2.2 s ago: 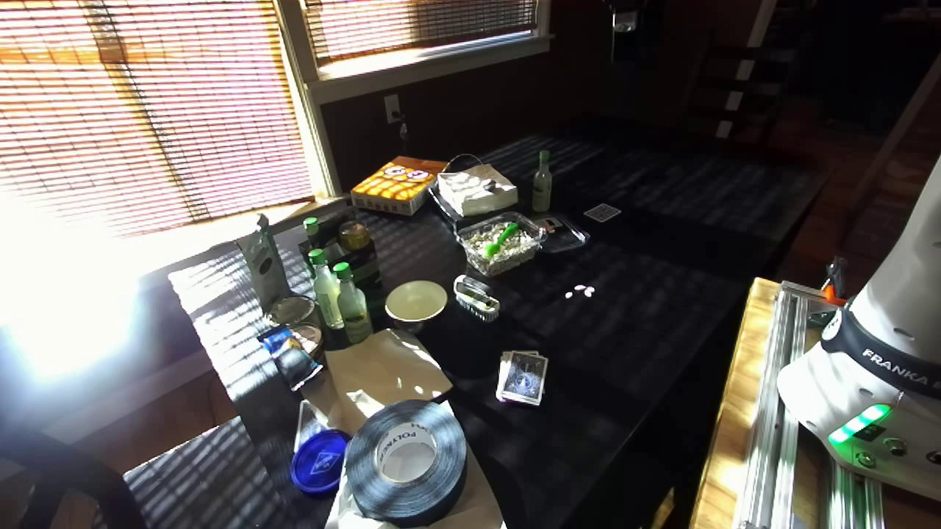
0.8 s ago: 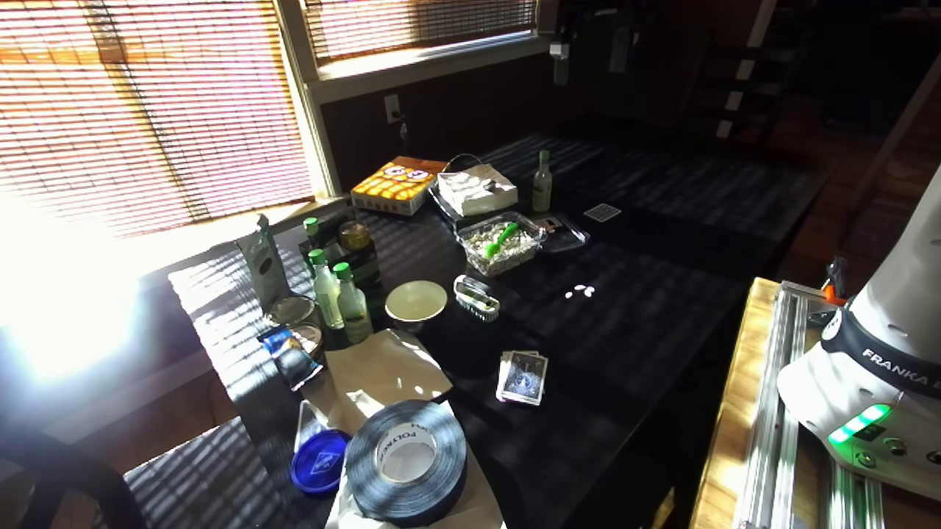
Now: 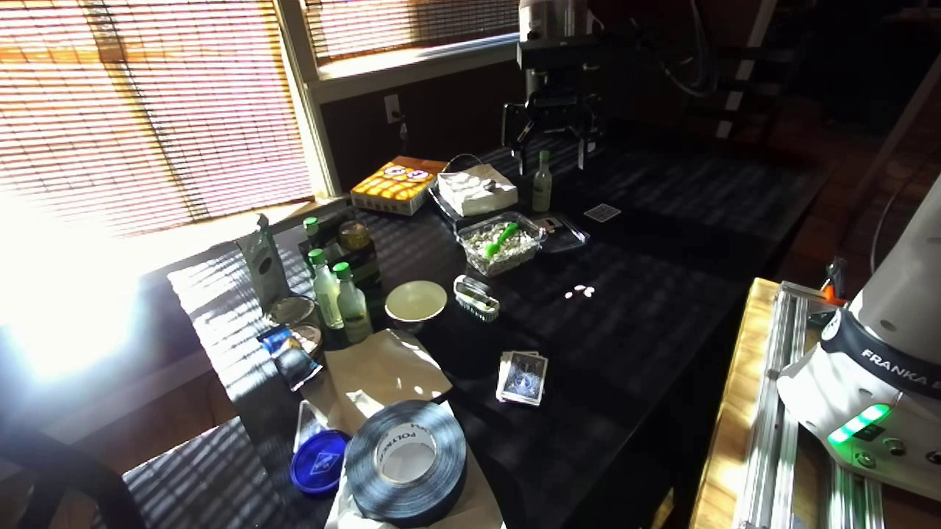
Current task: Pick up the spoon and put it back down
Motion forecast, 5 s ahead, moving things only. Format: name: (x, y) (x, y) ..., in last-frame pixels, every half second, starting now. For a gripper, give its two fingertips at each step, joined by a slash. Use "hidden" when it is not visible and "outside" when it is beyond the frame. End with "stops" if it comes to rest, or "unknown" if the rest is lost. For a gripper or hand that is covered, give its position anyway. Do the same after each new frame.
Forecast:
gripper: (581, 166)/(527, 173) (570, 166)/(516, 168) (539, 193)/(497, 186) (530, 211)/(501, 199) (527, 208)/(506, 192) (518, 212)/(490, 194) (514, 222)/(489, 204) (518, 233)/(499, 220) (517, 232)/(511, 228) (521, 236)/(505, 226) (513, 236)/(502, 230)

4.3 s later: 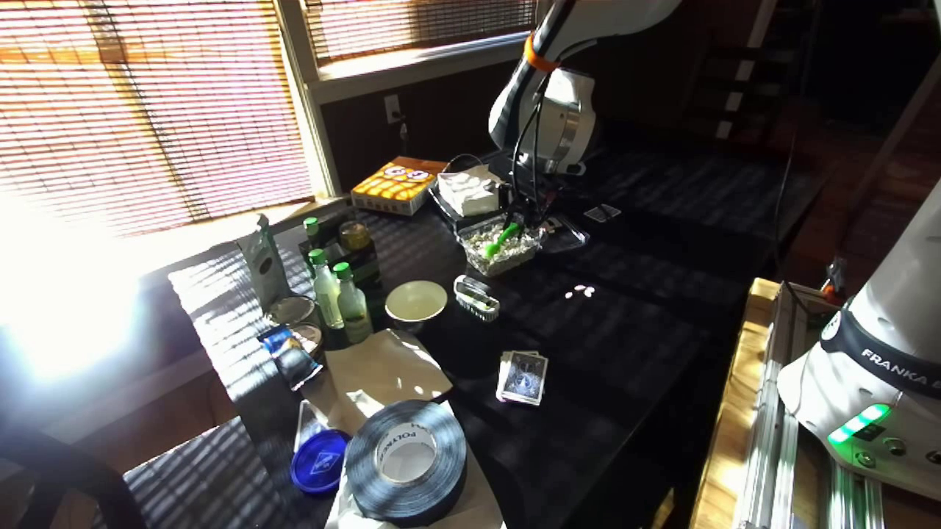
green plastic spoon: (503, 240) (500, 237) (498, 234) (496, 230) (505, 223) (513, 216) (522, 210) (531, 212) (529, 214) (518, 216) (514, 221)
gripper: (520, 237)/(507, 228) (514, 234)/(504, 228) (510, 236)/(499, 229) (506, 228)/(504, 226) (513, 225)/(510, 223) (528, 210)/(525, 208) (535, 208)/(532, 206) (550, 216)/(547, 215) (545, 205)/(542, 204) (532, 209)/(529, 209) (529, 215)/(526, 215)

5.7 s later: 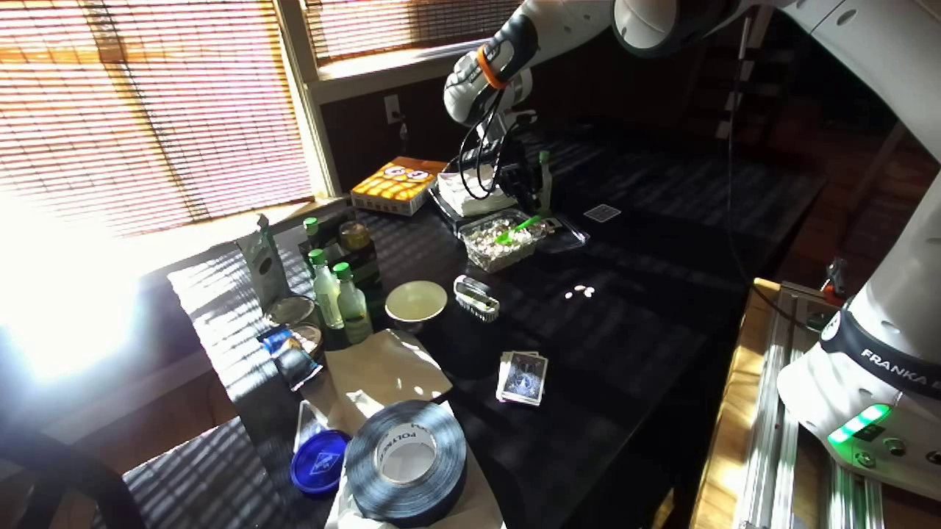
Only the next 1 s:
gripper: (539, 206)/(528, 208) (536, 193)/(514, 193) (538, 190)/(521, 184)

